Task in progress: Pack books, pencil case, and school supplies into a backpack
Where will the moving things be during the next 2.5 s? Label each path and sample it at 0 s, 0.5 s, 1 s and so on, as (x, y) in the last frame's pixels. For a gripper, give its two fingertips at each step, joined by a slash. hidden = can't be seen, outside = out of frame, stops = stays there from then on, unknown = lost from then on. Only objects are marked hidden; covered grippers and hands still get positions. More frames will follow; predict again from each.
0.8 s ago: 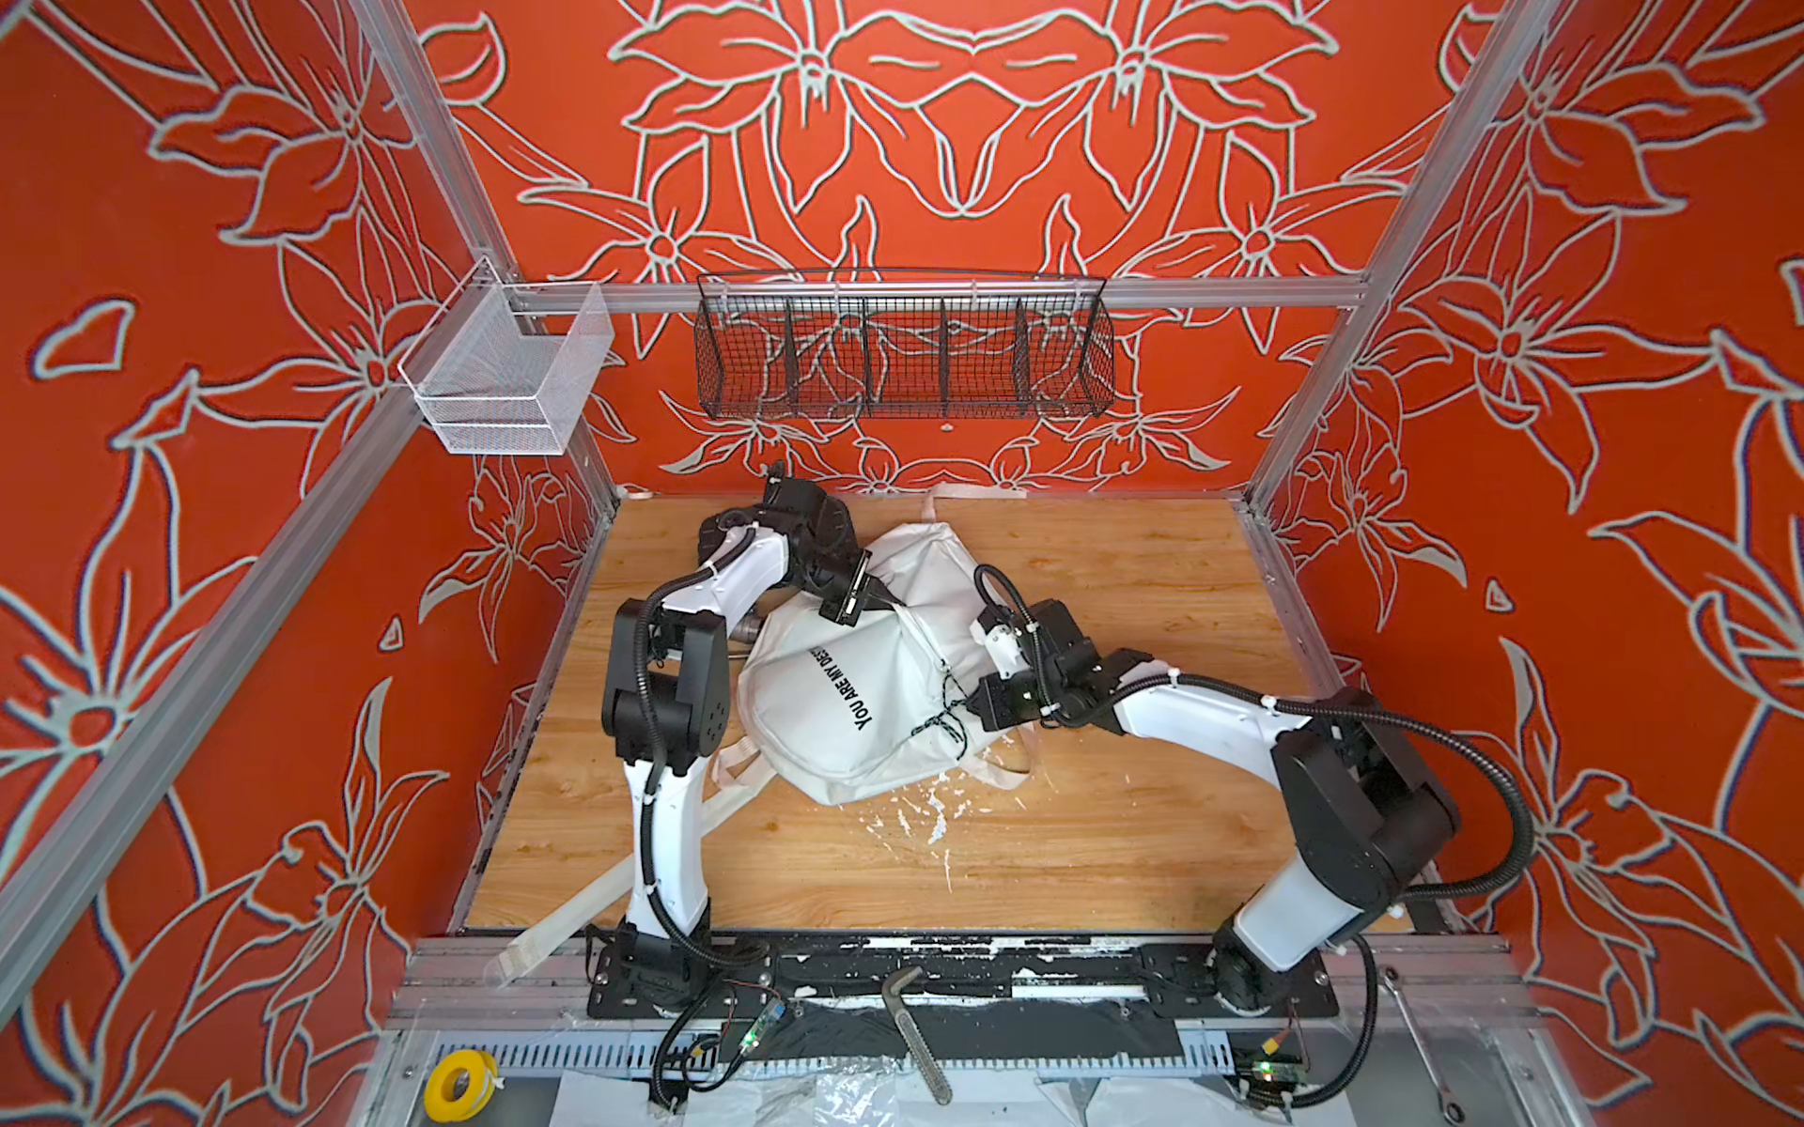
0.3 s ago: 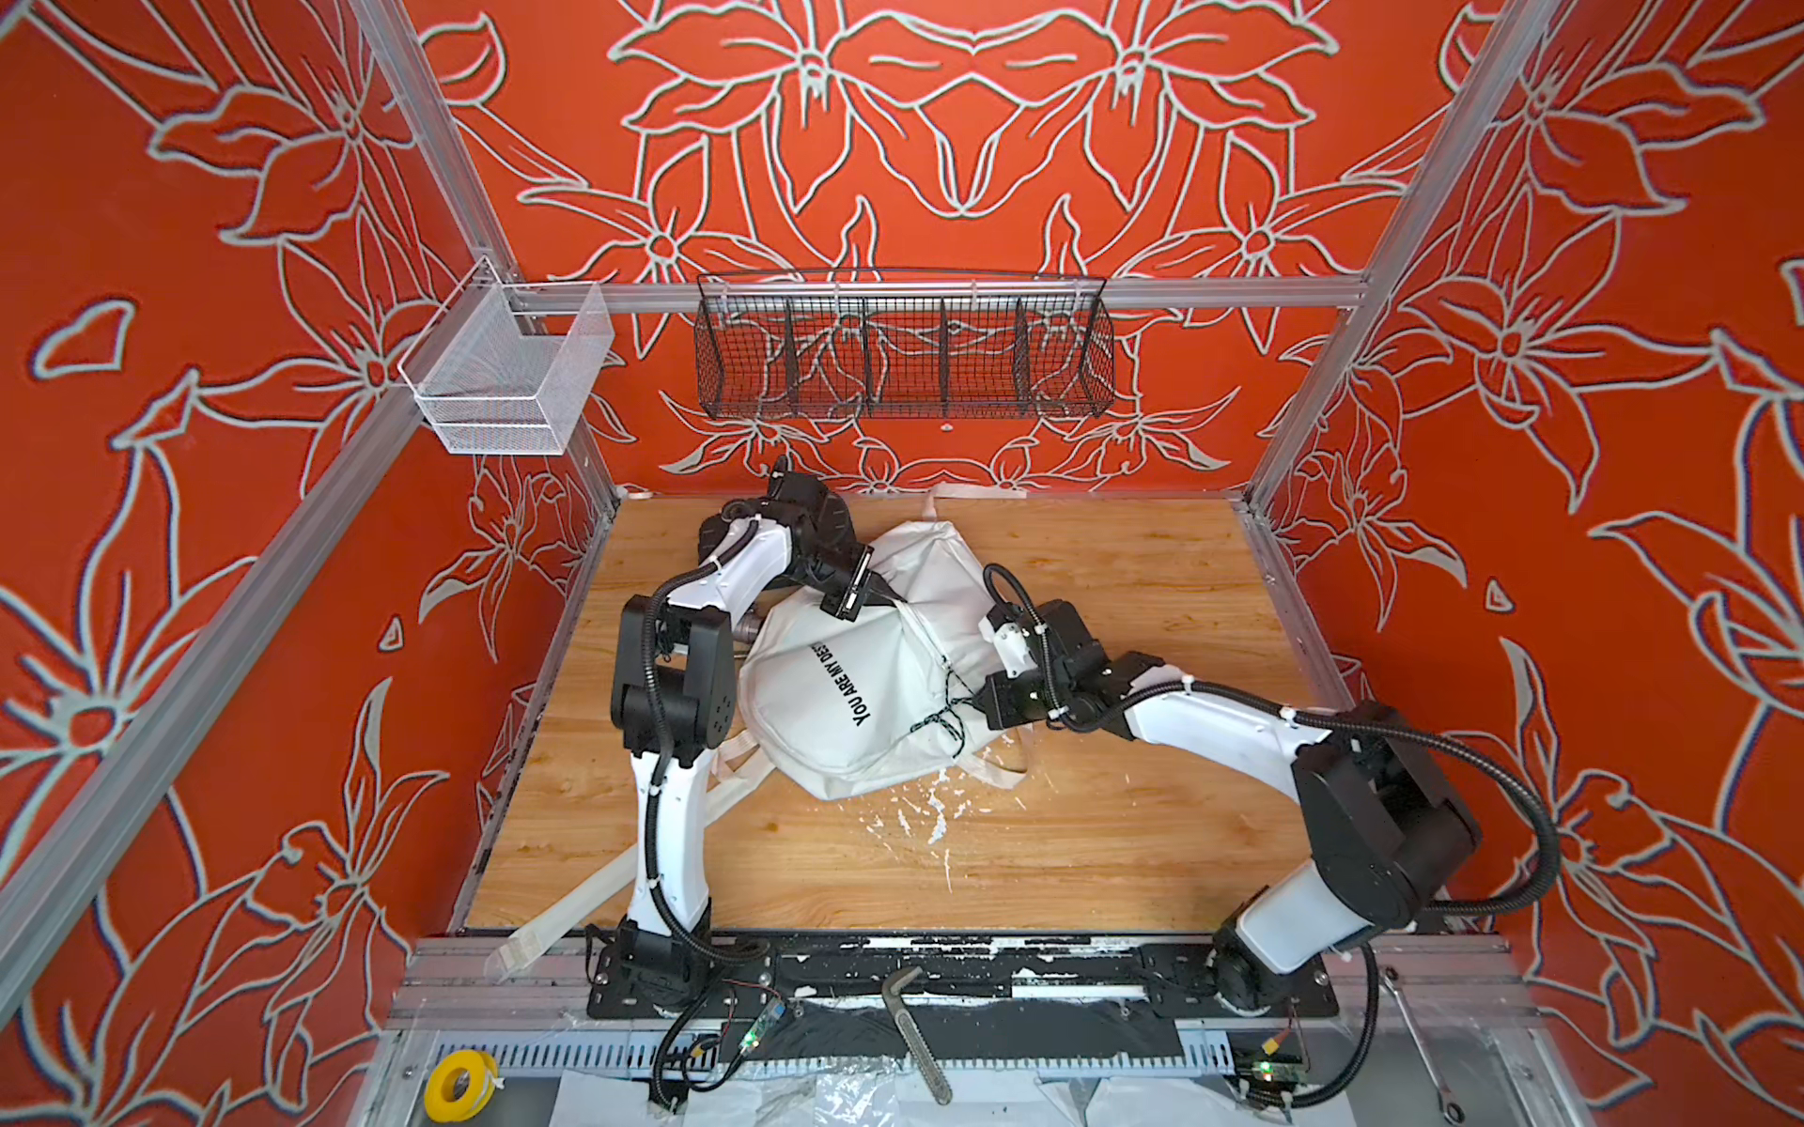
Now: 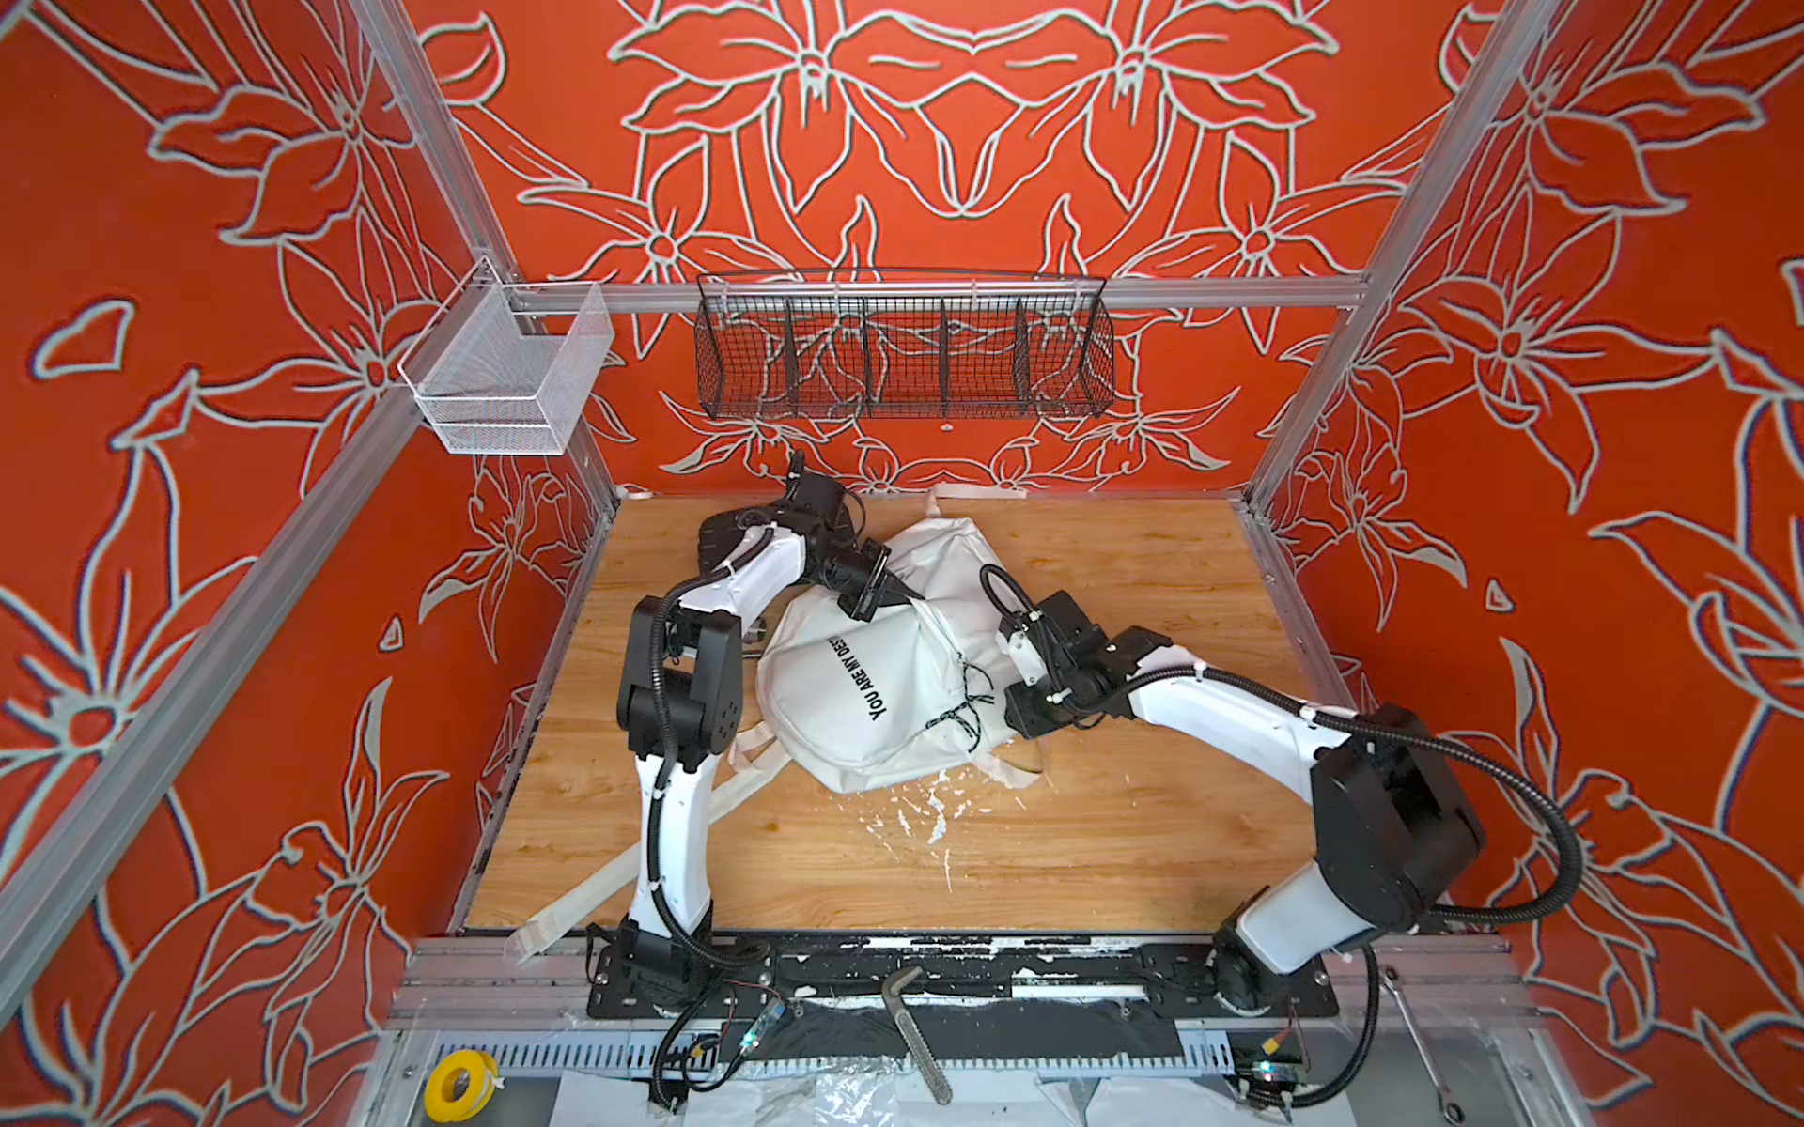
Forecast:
white backpack: (885, 659) (916, 662) stops
left gripper: (916, 603)/(922, 594) (936, 609)/(944, 603) (908, 609)/(964, 563) (783, 620)/(818, 606) (724, 645)/(750, 645) (724, 640)/(750, 642)
right gripper: (1001, 707)/(1004, 699) (1015, 687)/(1018, 676) (1054, 685)/(1051, 659) (1106, 692)/(1105, 667) (1136, 707)/(1139, 679) (1130, 702)/(1133, 673)

